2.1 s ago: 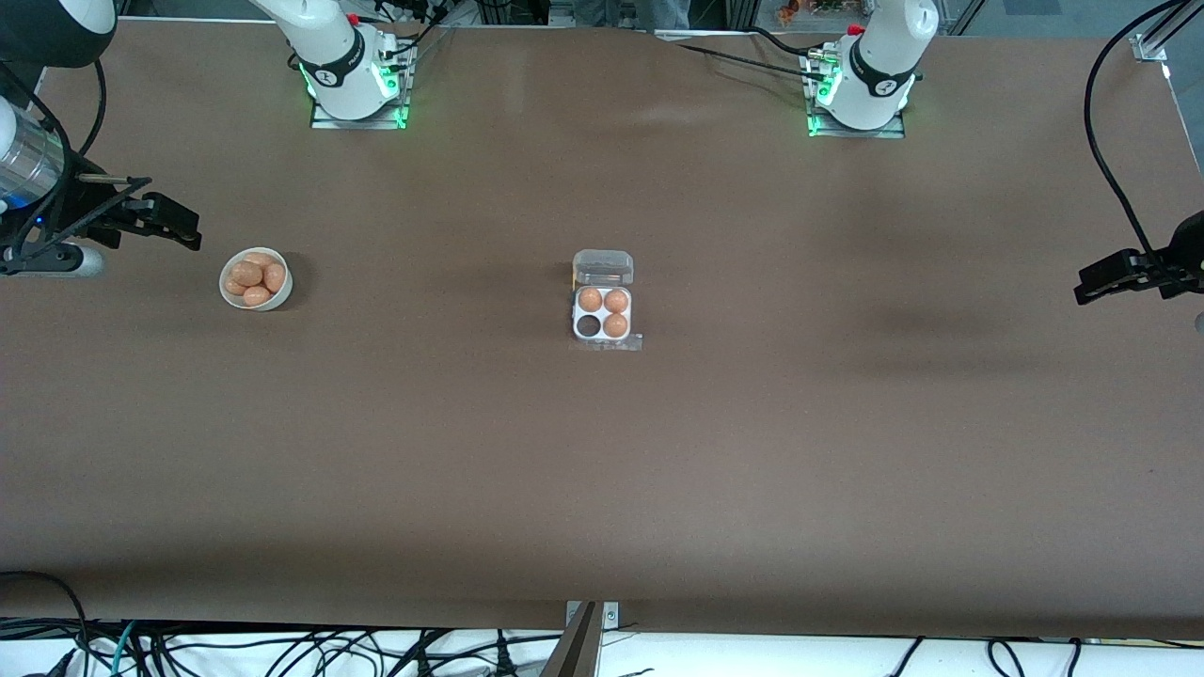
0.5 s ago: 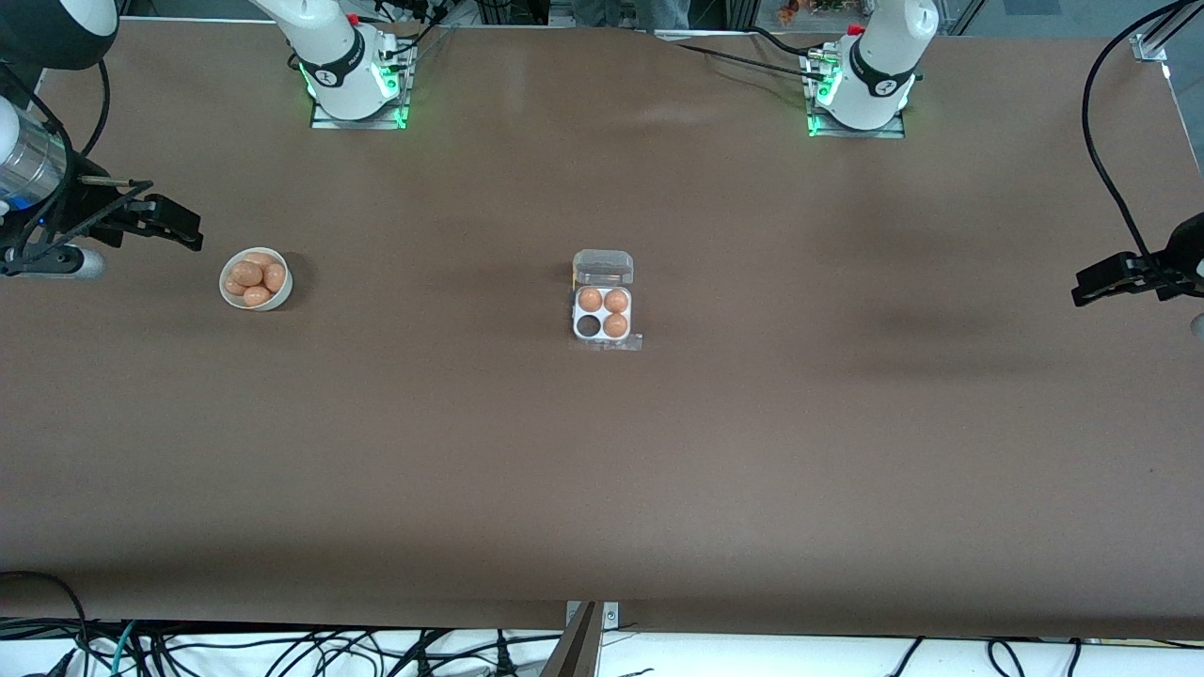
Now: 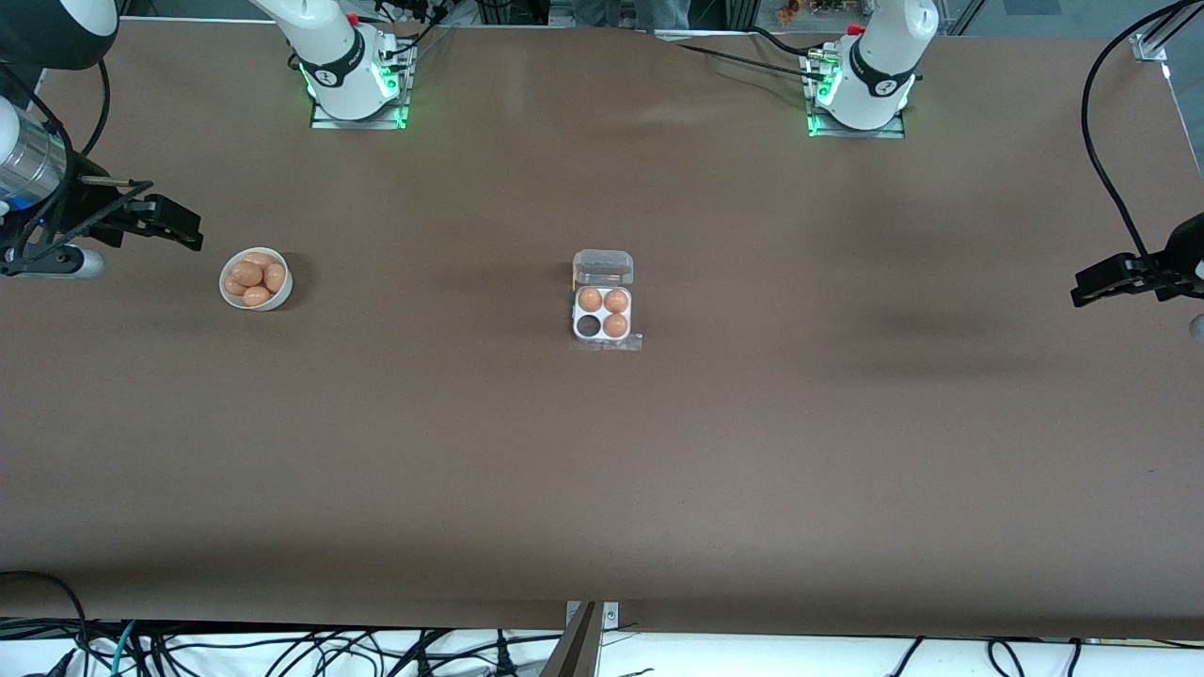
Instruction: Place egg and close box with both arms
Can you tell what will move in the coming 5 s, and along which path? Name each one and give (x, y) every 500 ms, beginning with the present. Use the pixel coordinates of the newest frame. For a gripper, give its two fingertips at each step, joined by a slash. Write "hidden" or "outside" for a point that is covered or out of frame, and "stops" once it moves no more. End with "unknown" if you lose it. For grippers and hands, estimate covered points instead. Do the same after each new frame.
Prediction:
robot's left gripper: (1078, 299)/(1155, 292) (1077, 300)/(1154, 293) (1075, 302)/(1152, 295) (1075, 302)/(1152, 295) (1075, 302)/(1151, 295) (1076, 302)/(1153, 296) (1078, 303)/(1155, 296) (1062, 304)/(1136, 299) stops
robot's right gripper: (123, 240)/(196, 244) (123, 240)/(196, 244) (124, 240)/(196, 244) (149, 258)/(218, 261) (194, 278)/(252, 282) (207, 277)/(259, 278) (208, 276)/(258, 274) (218, 276)/(266, 273) (231, 277)/(264, 274) stops

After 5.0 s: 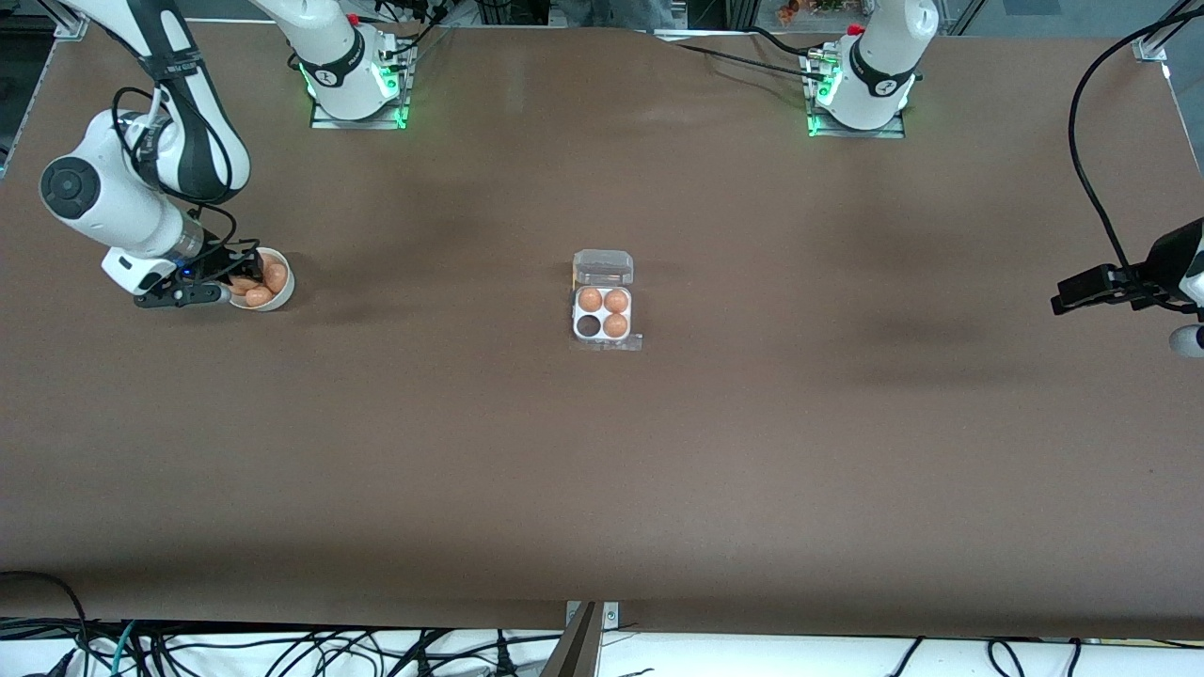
brown egg: (245, 276) (241, 278) (336, 321) (473, 323) (568, 312) (589, 317) stops
robot's left gripper: (1057, 307)/(1130, 301) (1057, 307)/(1130, 301) (1057, 307)/(1130, 301) (1057, 307)/(1130, 301) (1057, 307)/(1130, 301) (1057, 307)/(1130, 301) (1057, 307)/(1130, 301) (1057, 306)/(1130, 301) (1014, 289)/(1085, 289) (897, 267)/(943, 270) (807, 222)/(816, 223)
robot's right gripper: (231, 280)/(257, 278) (228, 292)/(256, 289) (321, 321)/(350, 321) (449, 321)/(476, 327) (535, 304)/(561, 312) (569, 314)/(594, 321) (577, 318)/(601, 325) (571, 318)/(603, 327) (550, 333)/(598, 347) (444, 355)/(497, 369) (345, 361)/(404, 370)

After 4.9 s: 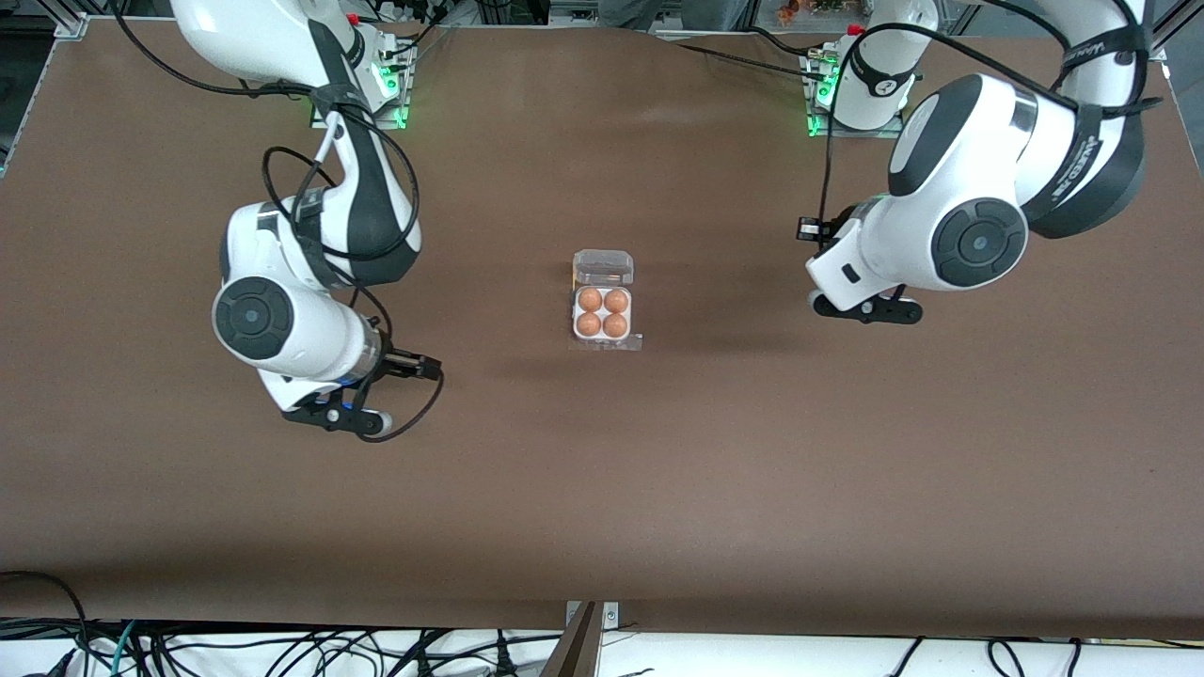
clear plastic egg box lid: (602, 267) (602, 267) (602, 267) (602, 267) hidden hidden (602, 306) stops
robot's left gripper: (818, 229)/(831, 230) (740, 203)/(745, 203) (669, 194)/(672, 194) (615, 199)/(617, 199) (599, 213)/(602, 213) (598, 239)/(602, 238) (609, 272)/(612, 271) (668, 303)/(696, 299) (800, 361)/(863, 359) (921, 380)/(991, 372) (1005, 341)/(1076, 331)
robot's right gripper: (364, 361)/(421, 371) (263, 322)/(327, 328) (147, 254)/(219, 256) (120, 225)/(194, 229) stops

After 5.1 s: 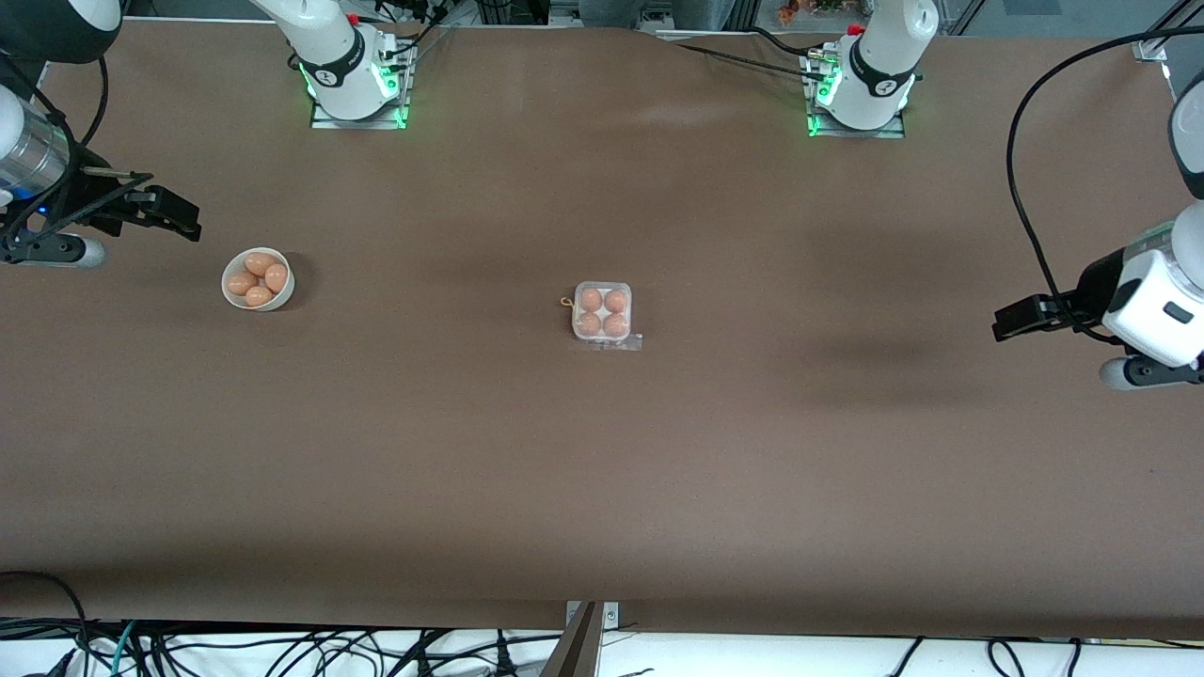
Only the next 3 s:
robot's left gripper: (998, 333)/(1070, 324) (991, 319)/(1061, 311) (1001, 291)/(1071, 282) (1024, 287)/(1095, 276) (1008, 280)/(1080, 271) (1001, 267)/(1072, 258) (1000, 266)/(1070, 257)

